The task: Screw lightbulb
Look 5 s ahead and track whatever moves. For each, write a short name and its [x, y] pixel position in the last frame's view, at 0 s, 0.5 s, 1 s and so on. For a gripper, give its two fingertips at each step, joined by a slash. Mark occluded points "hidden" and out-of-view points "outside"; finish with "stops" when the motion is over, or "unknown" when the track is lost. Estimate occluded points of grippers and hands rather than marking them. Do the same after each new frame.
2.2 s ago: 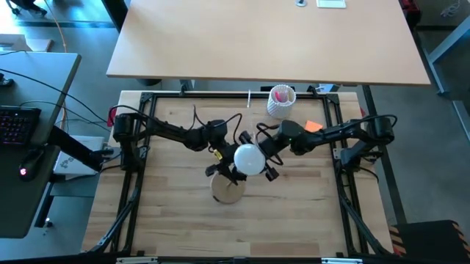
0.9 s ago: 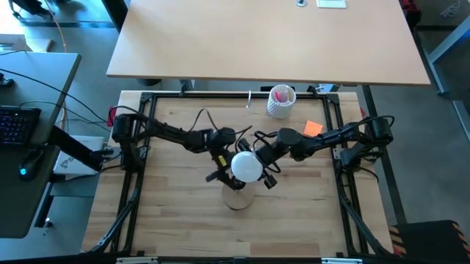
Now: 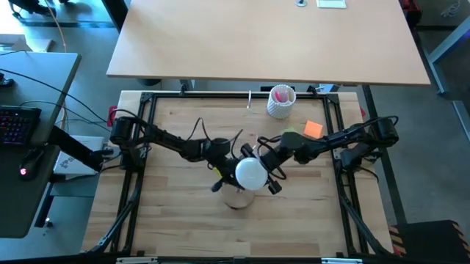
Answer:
white light bulb: [251, 174] [249, 173] [275, 161] [274, 161] [274, 161] [274, 161] [272, 161] [267, 165] stops
lamp with round wooden base: [239, 189] [231, 190] [236, 186] [240, 183] [242, 183] [242, 180] [240, 182] [241, 179] stops
robot's left gripper: [245, 189]/[245, 190] [241, 190]/[240, 191] [246, 185]/[246, 186] [246, 181]/[243, 184] [245, 181]/[241, 187] [247, 184]/[246, 185] [242, 182]/[241, 183] [243, 177]/[242, 178] stops
robot's right gripper: [242, 187]/[237, 179] [241, 185]/[236, 177] [261, 170]/[258, 162] [260, 171]/[257, 163] [260, 171]/[257, 162] [260, 171]/[257, 162] [259, 171]/[256, 162] [255, 176]/[252, 167] stops

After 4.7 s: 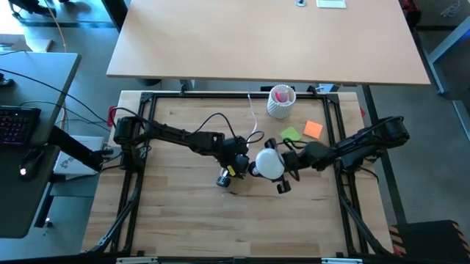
white light bulb: [269, 164] [275, 163] [273, 162] [267, 162] [265, 161] [267, 155] [270, 145] [270, 139] [265, 140] [261, 141] [260, 140]
lamp with round wooden base: [242, 178] [243, 178] [244, 178] [244, 177] [245, 177] [249, 171] [252, 160] [251, 156] [250, 160] stops
robot's left gripper: [244, 177]/[243, 178] [245, 177]/[245, 178] [248, 178]/[247, 179] [249, 177]/[248, 179] [250, 177]/[250, 178] [255, 171]/[254, 173] [256, 159]/[256, 161] [255, 151]/[256, 153] [254, 156]/[254, 164] [247, 153]/[246, 162] [254, 153]/[250, 161]
robot's right gripper: [255, 173]/[253, 165] [262, 174]/[260, 165] [257, 170]/[255, 162] [254, 169]/[252, 161] [251, 169]/[250, 161] [252, 161]/[254, 154] [254, 149]/[257, 143] [255, 141]/[259, 136] [252, 142]/[256, 136] [248, 145]/[252, 138] [247, 144]/[250, 138]

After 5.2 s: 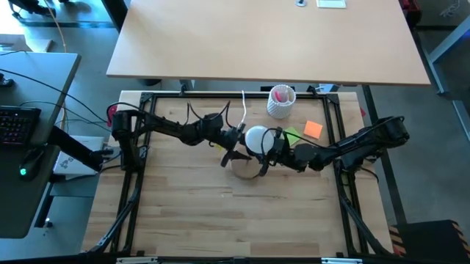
lamp with round wooden base: [247, 161] [249, 162] [252, 162] [255, 160] [253, 158] [251, 157] [254, 157] [266, 159] [264, 160] [261, 159] [260, 159]
robot's left gripper: [256, 150]/[252, 159] [257, 151]/[254, 158] [260, 154]/[258, 160] [261, 150]/[261, 158] [258, 145]/[261, 154] [259, 145]/[257, 160] [263, 146]/[257, 160] [266, 148]/[261, 160] [268, 151]/[266, 158] [268, 148]/[268, 156] [266, 146]/[266, 157]
robot's right gripper: [246, 145]/[249, 138] [246, 146]/[249, 139] [246, 146]/[249, 139] [253, 145]/[257, 139] [254, 139]/[258, 134] [252, 141]/[256, 136] [247, 142]/[251, 136] [248, 144]/[250, 138] [249, 146]/[252, 140] [255, 145]/[259, 139] [256, 145]/[260, 139]

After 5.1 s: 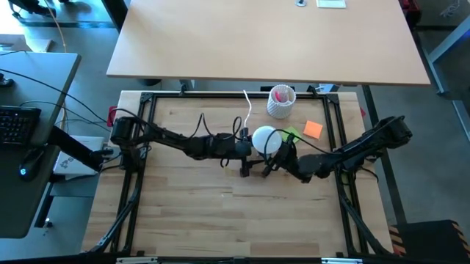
white light bulb: [267, 140] [267, 140] [266, 140] [262, 132] stops
robot's left gripper: [265, 146]/[266, 159] [255, 149]/[254, 163] [246, 140]/[246, 154] [246, 118]/[247, 134] [263, 118]/[261, 131] [263, 125]/[261, 136] stops
robot's right gripper: [256, 145]/[260, 139] [256, 146]/[260, 141] [254, 146]/[258, 140] [250, 139]/[253, 133] [249, 138]/[252, 132] [248, 140]/[252, 132] [254, 144]/[259, 132] [257, 142]/[262, 130] [258, 138]/[260, 132] [258, 139]/[260, 132] [255, 145]/[256, 132]

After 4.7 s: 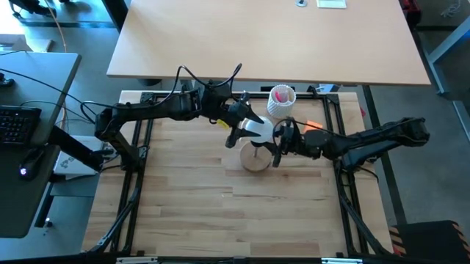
robot's left gripper: [262, 126]/[260, 137] [263, 125]/[260, 137] [264, 125]/[261, 136] [264, 125]/[261, 136] [264, 124]/[262, 136] [258, 123]/[256, 134] [246, 141]/[244, 151] [264, 144]/[262, 154] [270, 144]/[267, 152] [271, 145]/[268, 153] [264, 144]/[265, 152]
robot's right gripper: [257, 140]/[259, 132] [255, 144]/[255, 132] [256, 143]/[254, 133] [256, 149]/[248, 139] [259, 147]/[252, 140] stops

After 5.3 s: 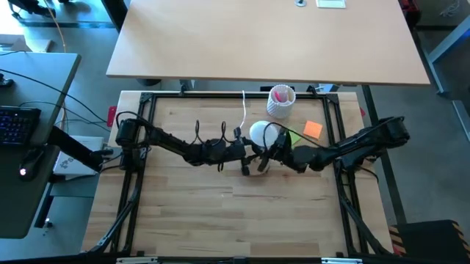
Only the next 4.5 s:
robot's left gripper: [262, 141]/[264, 150] [255, 138]/[258, 153] [258, 144]/[254, 159] [260, 150]/[255, 159] [262, 146]/[260, 153] [256, 139]/[259, 146] [254, 138]/[259, 149] [250, 140]/[254, 152] stops
robot's right gripper: [249, 142]/[252, 137] [246, 143]/[250, 138] [245, 145]/[248, 140] [243, 150]/[246, 144] [247, 145]/[250, 140] [248, 138]/[252, 134] [247, 142]/[251, 137] [245, 150]/[251, 139] [254, 156]/[258, 143] [254, 158]/[258, 145]

